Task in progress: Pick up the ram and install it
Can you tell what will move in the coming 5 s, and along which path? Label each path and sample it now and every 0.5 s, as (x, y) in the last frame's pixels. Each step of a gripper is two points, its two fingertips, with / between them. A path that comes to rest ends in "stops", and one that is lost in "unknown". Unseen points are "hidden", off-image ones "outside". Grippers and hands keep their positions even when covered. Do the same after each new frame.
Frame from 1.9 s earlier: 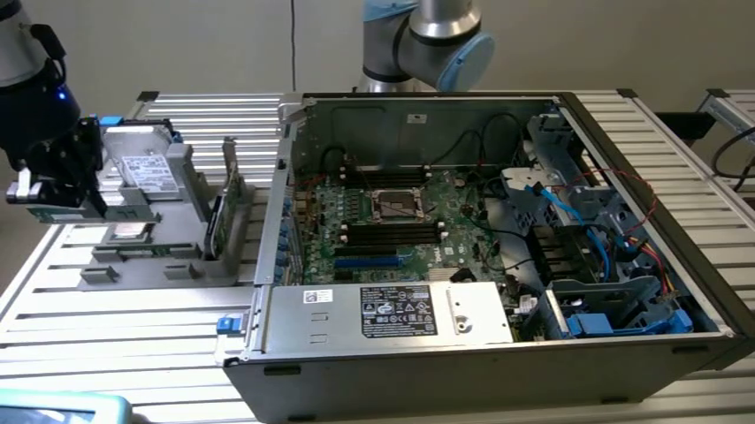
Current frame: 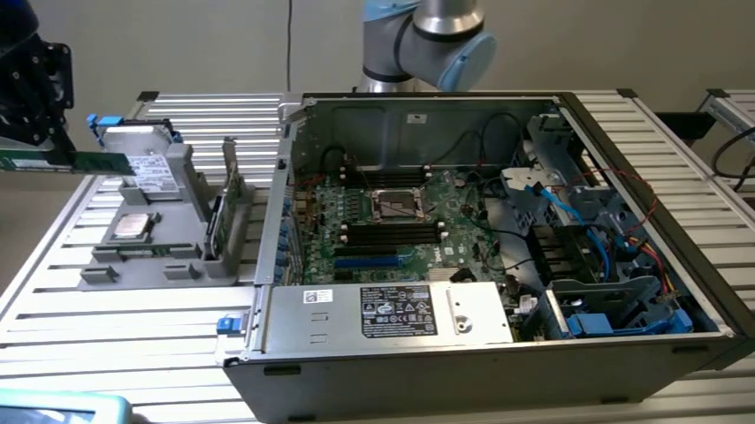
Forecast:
green RAM stick: (61, 161) (65, 148) (71, 133) (78, 118) (105, 115) (132, 115) (159, 115) (185, 114) (211, 113) (237, 112) (263, 111)
gripper: (66, 159)/(64, 162) (67, 146)/(65, 149) (72, 128)/(69, 131) (88, 115)/(86, 118) (115, 113)/(113, 115) (141, 112)/(139, 115) (168, 112)/(166, 115) (194, 111)/(193, 114) (220, 110)/(219, 113) (247, 109)/(246, 112) (272, 108)/(271, 112)

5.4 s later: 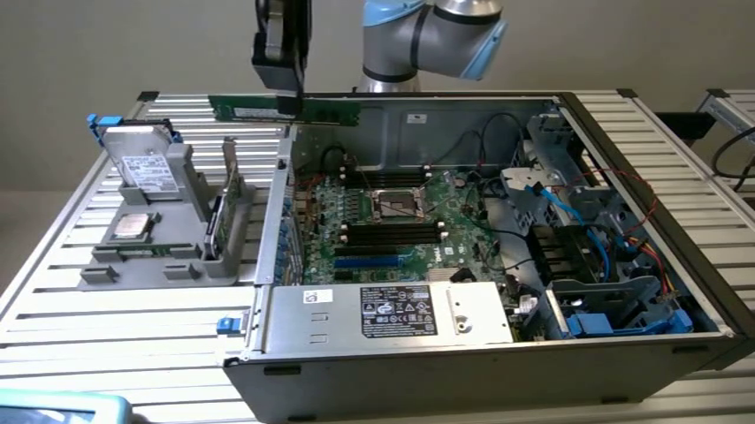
green RAM stick: (284, 111) (306, 112) (323, 114) (335, 117) (347, 120) (359, 123) (368, 128) (376, 133) (385, 139) (394, 144) (398, 148)
gripper: (293, 108)/(292, 111) (316, 109)/(316, 112) (330, 112)/(330, 115) (343, 113)/(342, 116) (356, 115)/(356, 118) (365, 120)/(365, 123) (379, 124)/(379, 127) (393, 127)/(394, 130) (399, 135)/(400, 138) (403, 142)/(403, 145) (404, 145)/(404, 148)

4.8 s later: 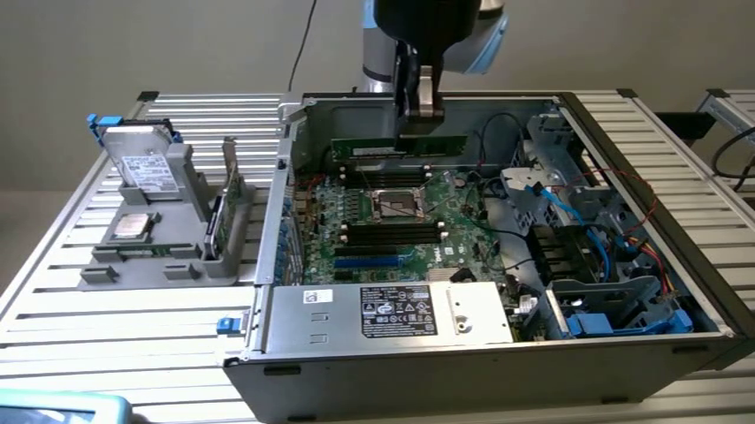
green RAM stick: (399, 147) (397, 148) (396, 148) (394, 149) (389, 154) (387, 160) (388, 166) (395, 173) (406, 177) stops
gripper: (404, 145)/(404, 148) (403, 144)/(403, 147) (401, 143)/(401, 146) (399, 145)/(399, 147) (395, 151)/(395, 154) (392, 157)/(392, 160) (391, 163)/(392, 166) (400, 169)/(400, 172) (409, 173)/(409, 175) stops

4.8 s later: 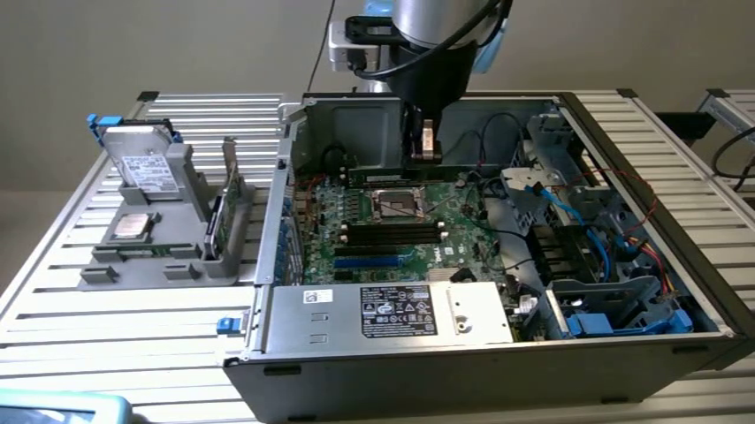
green RAM stick: (406, 177) (406, 177) (406, 177) (406, 177) (405, 180) (404, 185) (403, 189) (401, 195) (400, 199) stops
gripper: (409, 173)/(409, 176) (409, 173)/(409, 175) (409, 173)/(409, 175) (409, 173)/(409, 175) (409, 177)/(409, 179) (410, 182)/(409, 185) (407, 188)/(407, 190) (405, 193)/(405, 195) (404, 197)/(404, 200) (404, 200)/(405, 203) (398, 200)/(399, 202)

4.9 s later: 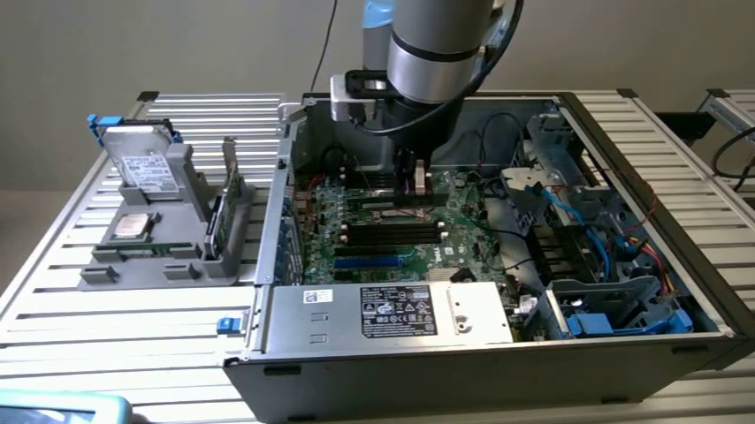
green RAM stick: (396, 201) (393, 202) (392, 203) (393, 204) (394, 205) (394, 207) (396, 209) (397, 211) (397, 213) (397, 216) (396, 219)
gripper: (401, 200)/(401, 202) (394, 200)/(394, 202) (397, 201)/(397, 204) (398, 202)/(398, 204) (398, 203)/(398, 205) (399, 204)/(399, 207) (402, 204)/(402, 207) (402, 207)/(402, 210) (402, 209)/(402, 212) (401, 213)/(402, 215) (401, 216)/(401, 218)

